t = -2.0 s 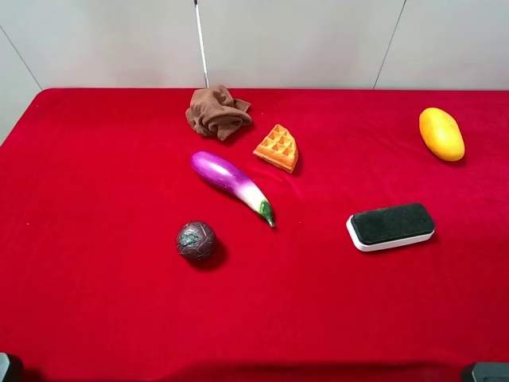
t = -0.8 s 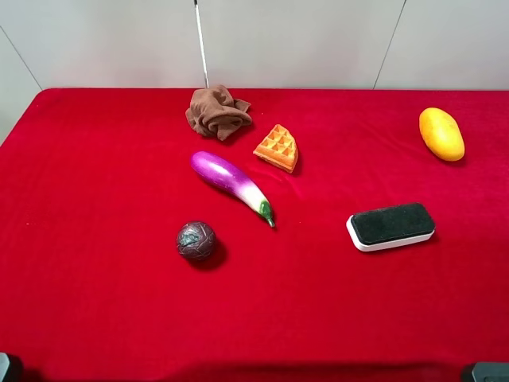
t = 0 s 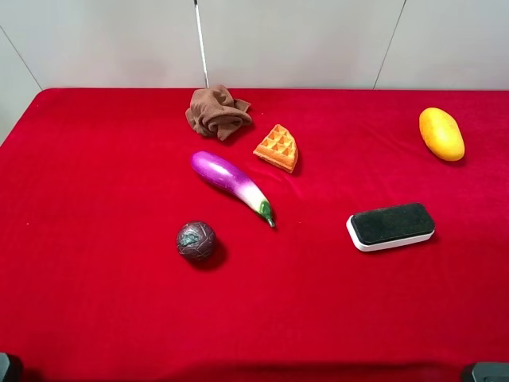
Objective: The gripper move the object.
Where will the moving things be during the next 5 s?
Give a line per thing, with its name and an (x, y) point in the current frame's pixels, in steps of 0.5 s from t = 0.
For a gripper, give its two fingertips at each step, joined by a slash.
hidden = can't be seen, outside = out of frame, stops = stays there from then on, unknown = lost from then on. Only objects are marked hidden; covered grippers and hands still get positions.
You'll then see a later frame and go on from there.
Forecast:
black robot gripper: outside (14, 173)/(13, 161) (63, 136)/(59, 122) (101, 104)/(80, 85) (140, 73)/(97, 51) (179, 63)/(128, 41) (200, 72)/(152, 52) (212, 83)/(168, 66) (221, 99)/(178, 81) (223, 113)/(182, 95) (226, 120)/(188, 103)

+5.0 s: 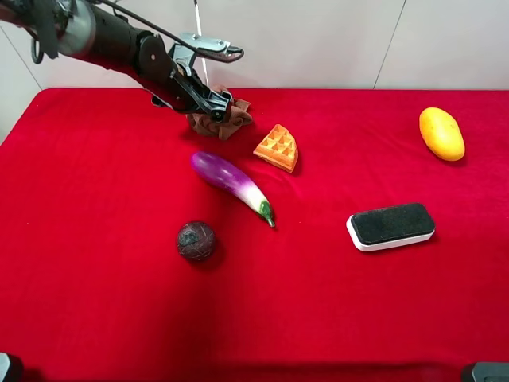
crumpled brown cloth: (220, 113) (220, 113) (219, 111) (218, 110) (218, 109) (217, 107) (226, 88) (254, 73) (299, 61) (328, 74) (357, 88)
black robot gripper: (226, 120)/(188, 103) (225, 124)/(193, 107) (223, 122)/(200, 108) (222, 119)/(206, 109) (221, 118)/(210, 110) (221, 115)/(210, 107) (232, 96)/(221, 88) (261, 81)/(249, 73) (307, 69)/(294, 60) (336, 85)/(323, 75) (364, 100)/(352, 90)

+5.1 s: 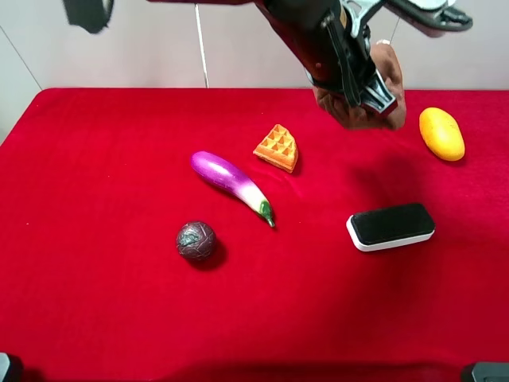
crumpled brown cloth: (362, 90) (354, 125) (347, 144) (339, 161) (336, 168) stops
black robot gripper: (369, 103)/(357, 92) (360, 136)/(349, 126) (353, 156)/(342, 146) (344, 173)/(334, 163) (340, 180)/(330, 170) (341, 185)/(323, 167) (344, 190)/(314, 161) (345, 179)/(306, 141) (344, 146)/(298, 100) (330, 114)/(277, 62) (269, 85)/(208, 33)

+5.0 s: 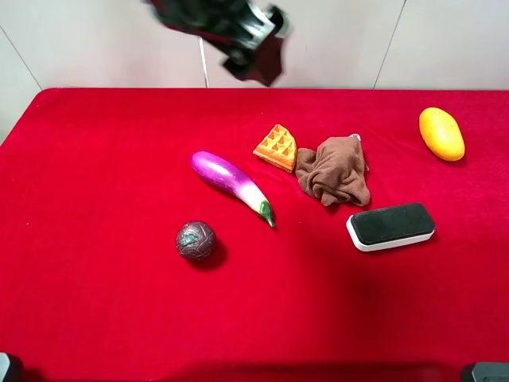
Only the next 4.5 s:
black robot gripper: (269, 85)/(208, 33) (168, 124)/(102, 77) (80, 190)/(8, 151) (23, 256)/(0, 247) (11, 277)/(0, 270) (10, 278)/(0, 272) (9, 280)/(0, 275) outside outside outside

